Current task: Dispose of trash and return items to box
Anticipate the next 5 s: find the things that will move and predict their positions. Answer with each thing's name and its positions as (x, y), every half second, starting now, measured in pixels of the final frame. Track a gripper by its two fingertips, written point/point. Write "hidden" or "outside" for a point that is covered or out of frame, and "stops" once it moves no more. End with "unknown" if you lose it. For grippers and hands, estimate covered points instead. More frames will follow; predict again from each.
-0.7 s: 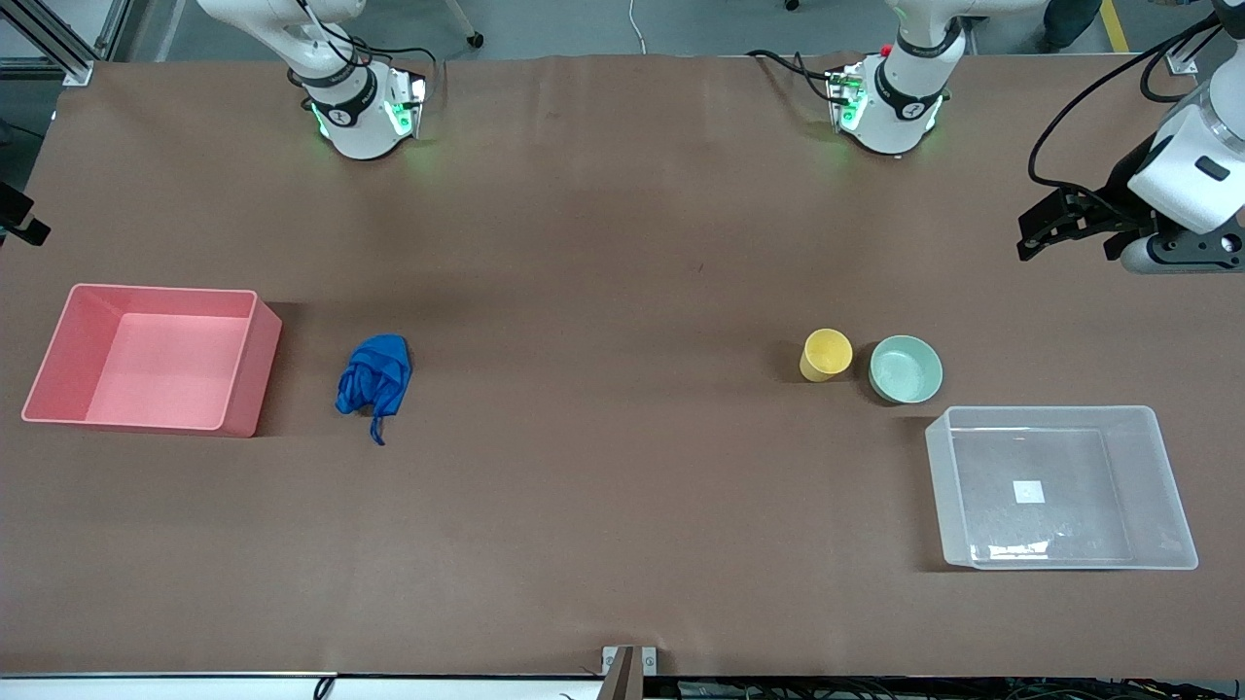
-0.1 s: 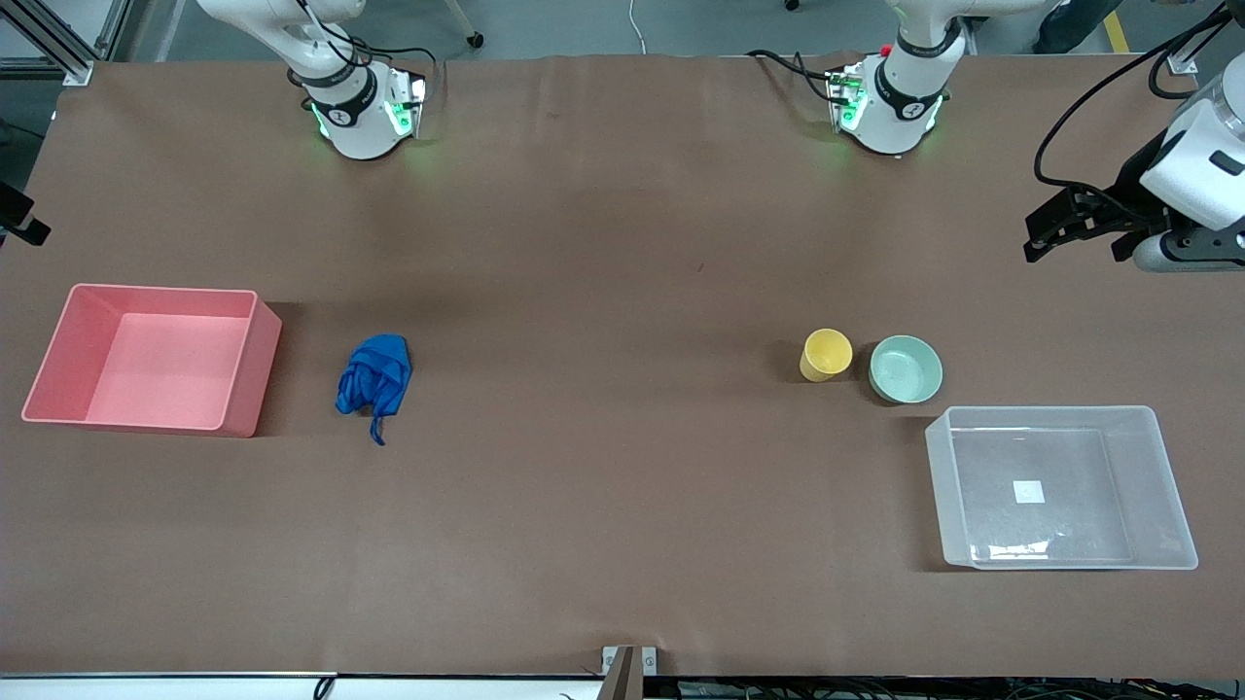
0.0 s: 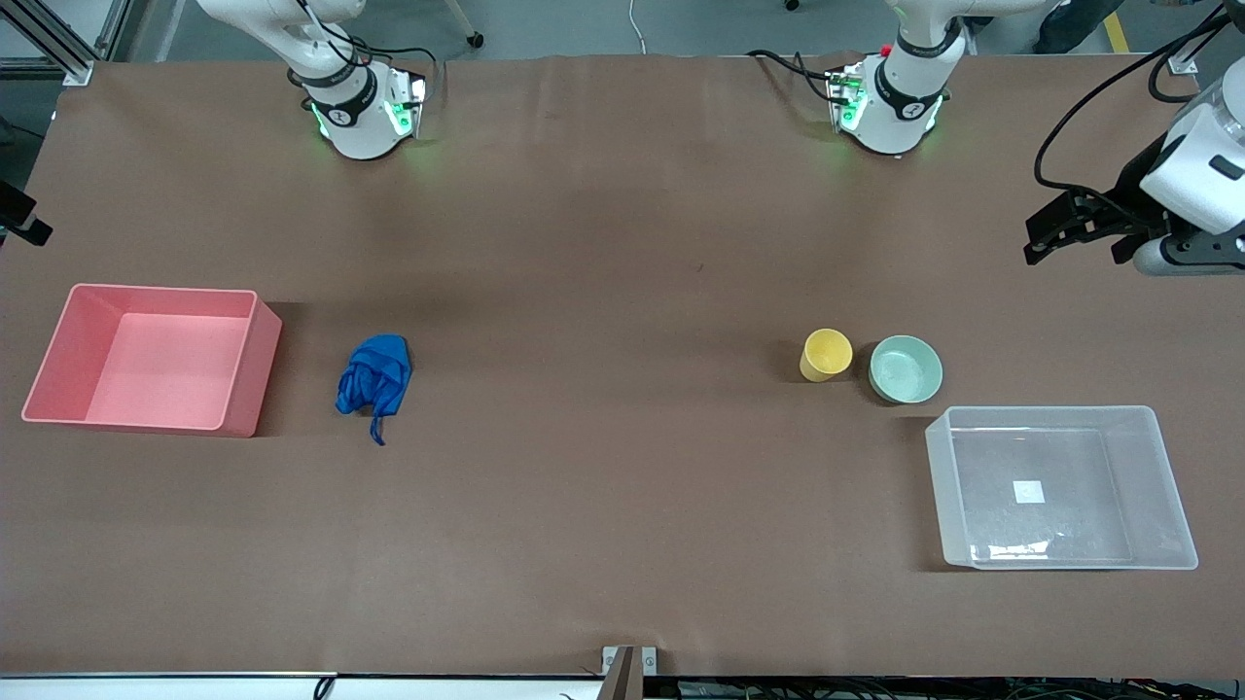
blue crumpled cloth: (375, 377) (375, 377) (375, 377) (377, 377) (384, 377) (304, 352) (210, 334) (140, 343) (171, 357) (180, 362) (185, 366)
mint green bowl: (905, 367) (905, 367) (905, 367) (905, 367) (905, 367) (924, 352) (958, 363) (1009, 435) (1020, 477) (1007, 478) (1000, 478)
robot's left gripper: (1029, 260)/(1108, 259) (978, 309)/(1046, 307) (946, 336)/(1001, 332) (917, 357)/(966, 353) (918, 371)/(943, 369) (937, 367)/(939, 367) (985, 354)/(987, 354) (1045, 457)/(1048, 457) (1045, 484)/(1047, 484) (1026, 476)/(1041, 476) (1038, 448)/(1095, 452)
robot's right gripper: outside/(45, 238) (114, 297)/(189, 305) (288, 367)/(343, 370) (341, 382)/(388, 381) (367, 384)/(382, 384) (345, 375)/(354, 375) (153, 341)/(164, 342) (127, 357)/(136, 357) (151, 369)/(170, 370) (93, 366)/(156, 371) (68, 311)/(142, 323)

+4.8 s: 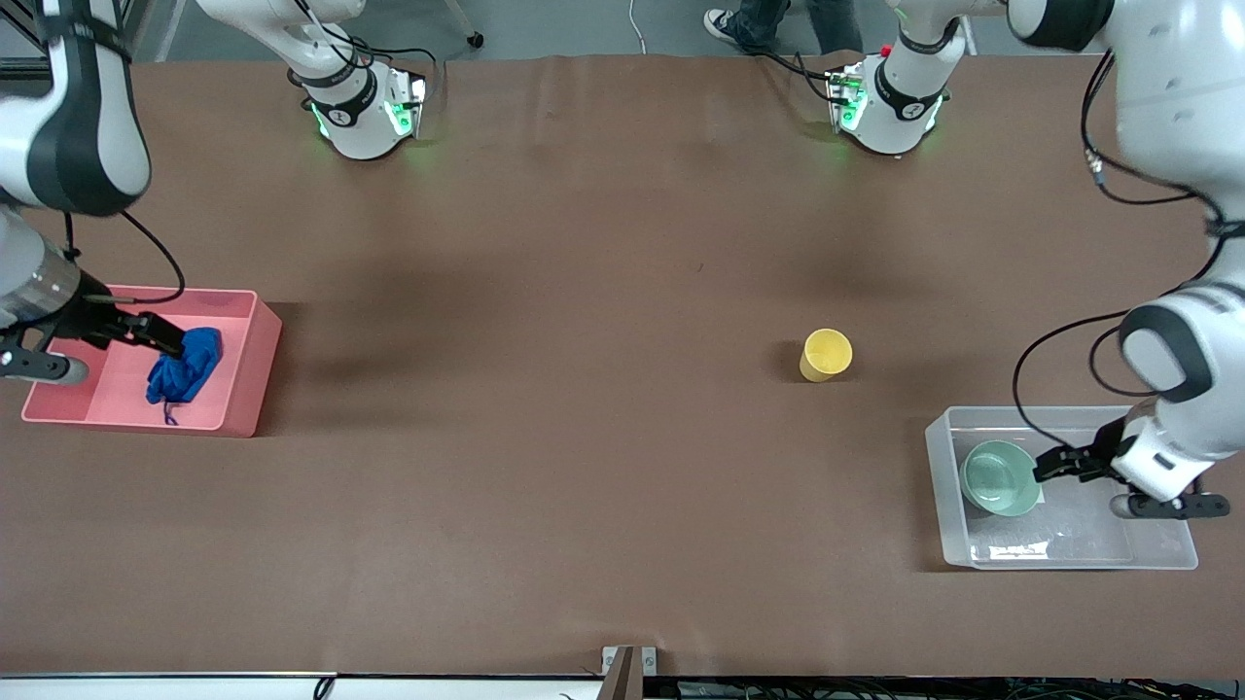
yellow cup: (825, 354) (825, 354) (825, 354) (825, 354) (819, 357) (892, 384) (1010, 454) (1015, 468) stops
robot's left gripper: (1038, 476)/(1078, 476) (968, 398)/(1029, 405) (846, 349)/(898, 359) (824, 353)/(865, 361) (832, 366)/(837, 367) (903, 393)/(905, 393) (1041, 466)/(1043, 466) (1024, 478)/(1032, 479) (1060, 488)/(1115, 490) (1103, 392)/(1174, 391) (1149, 297)/(1230, 295)
robot's right gripper: (106, 343)/(175, 352) outside/(70, 265) outside/(69, 252) outside/(75, 251) (1, 246)/(85, 252) outside/(80, 251) outside/(80, 251) outside/(78, 250) outside/(77, 251) outside/(75, 251) outside/(69, 258)

